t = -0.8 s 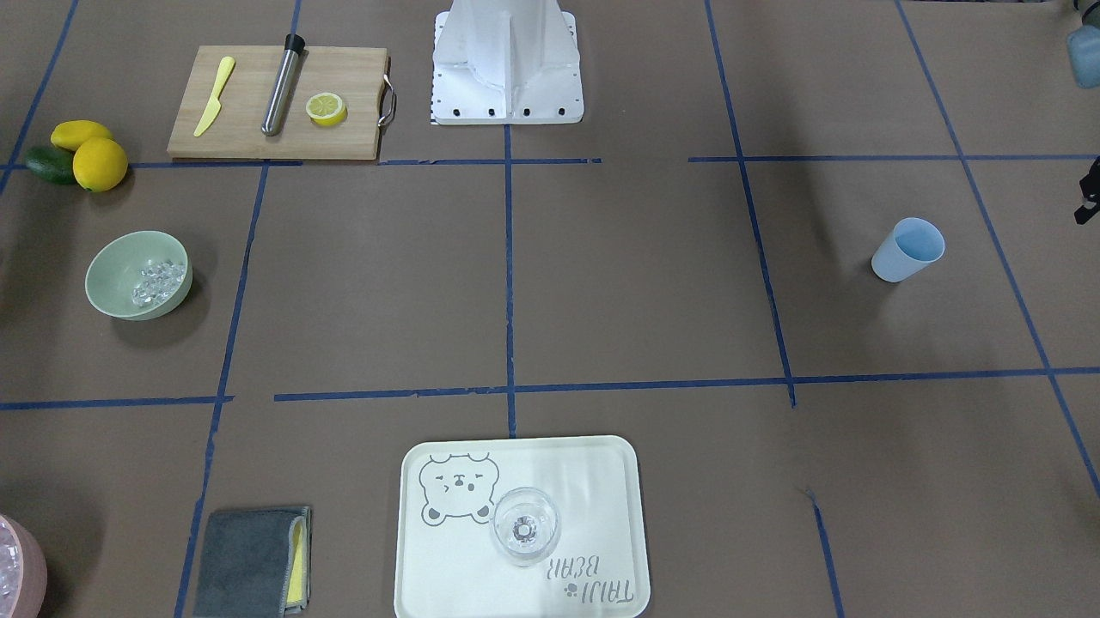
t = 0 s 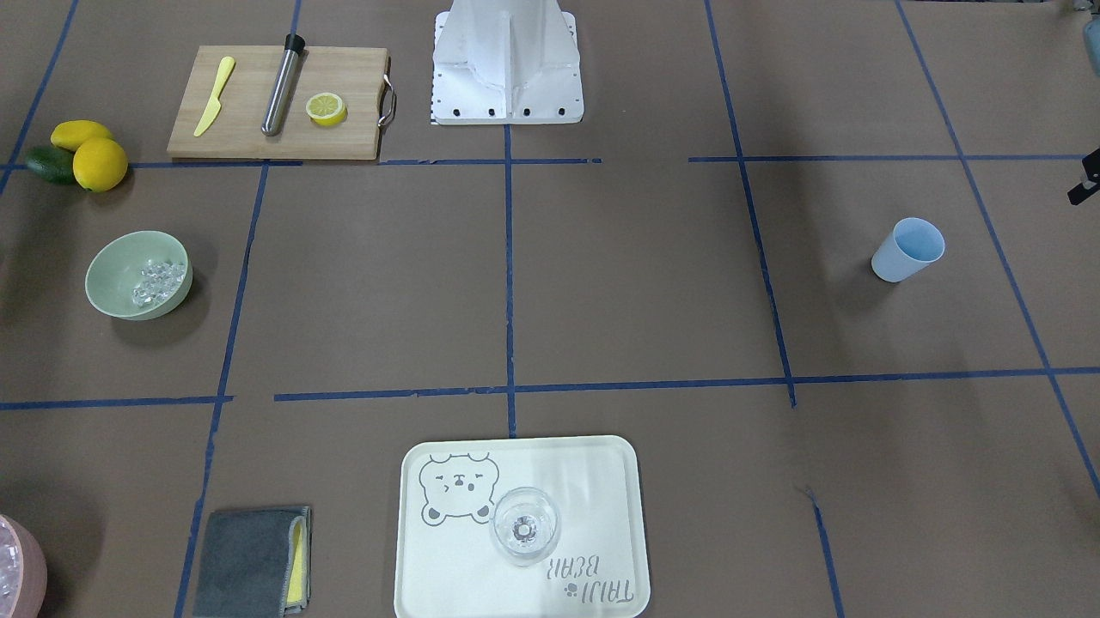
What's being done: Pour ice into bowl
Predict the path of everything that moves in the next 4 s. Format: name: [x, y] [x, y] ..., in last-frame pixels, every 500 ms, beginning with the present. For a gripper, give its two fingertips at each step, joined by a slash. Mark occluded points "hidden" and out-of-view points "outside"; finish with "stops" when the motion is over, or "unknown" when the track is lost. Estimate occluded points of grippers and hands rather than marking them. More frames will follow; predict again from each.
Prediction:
robot's left gripper: outside/[1074, 202] outside/[1088, 207] outside/[1090, 195] outside outside outside outside outside outside

